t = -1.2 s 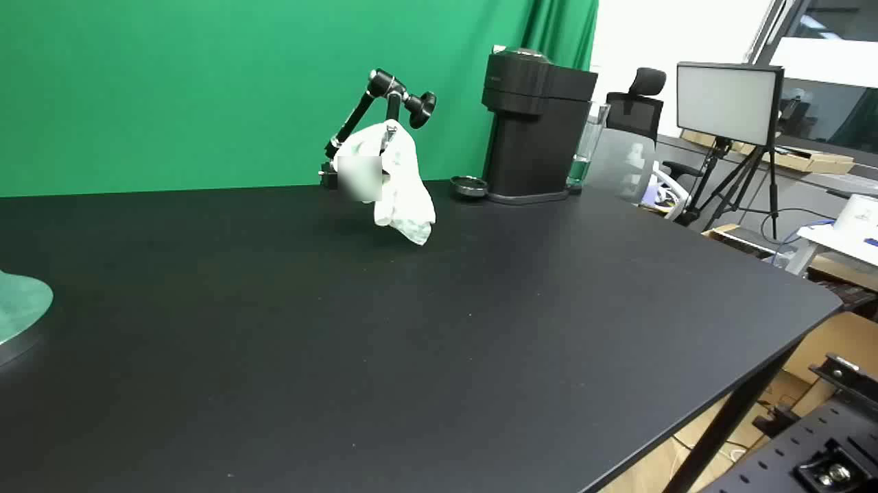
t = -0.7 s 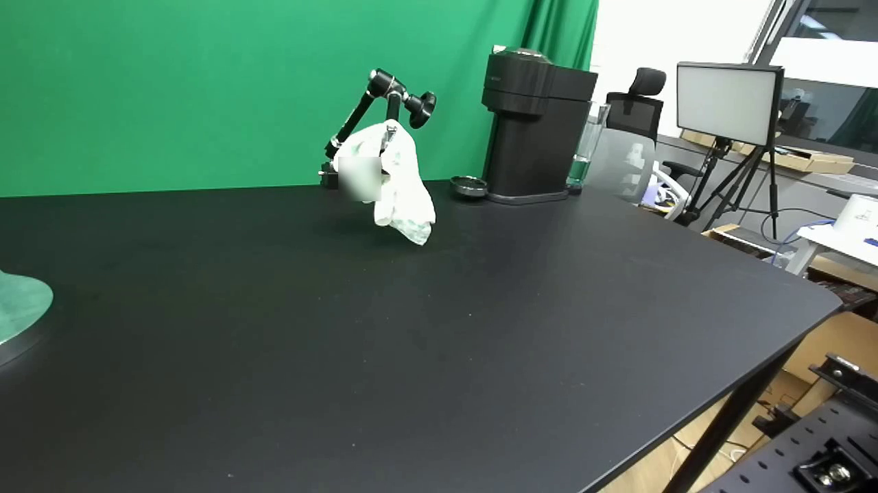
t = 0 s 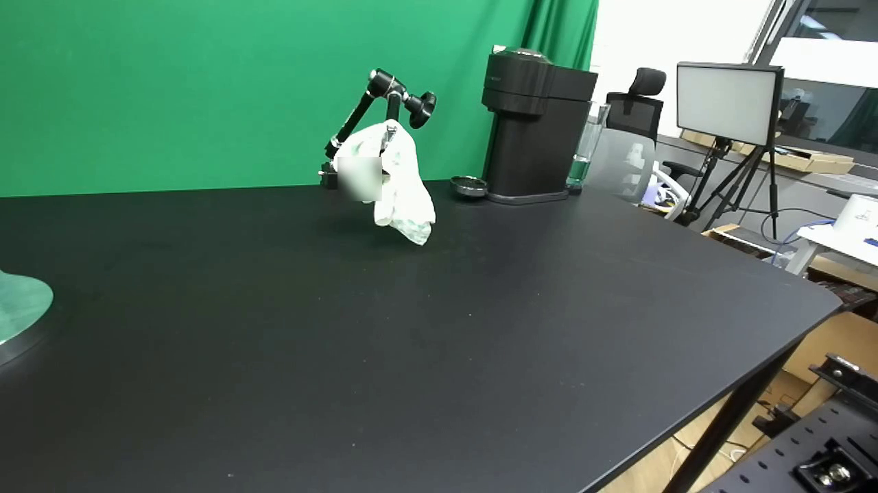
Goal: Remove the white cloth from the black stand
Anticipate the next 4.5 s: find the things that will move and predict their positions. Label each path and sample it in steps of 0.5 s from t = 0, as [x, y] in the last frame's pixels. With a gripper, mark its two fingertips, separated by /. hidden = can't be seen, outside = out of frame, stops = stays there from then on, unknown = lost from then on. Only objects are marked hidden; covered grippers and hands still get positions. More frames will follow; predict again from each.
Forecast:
white cloth: [388, 179] [388, 179] [388, 179] [388, 179] [388, 179] [388, 180] [387, 181] [387, 182] [353, 228] [317, 277]
black robot gripper: outside [534, 25]/[599, 40] [460, 59]/[528, 71] [396, 80]/[464, 93] [368, 111]/[434, 123] [369, 119]/[419, 128] [374, 124]/[405, 129] [378, 128]/[392, 130] [342, 152]/[362, 152] [303, 176]/[331, 176]

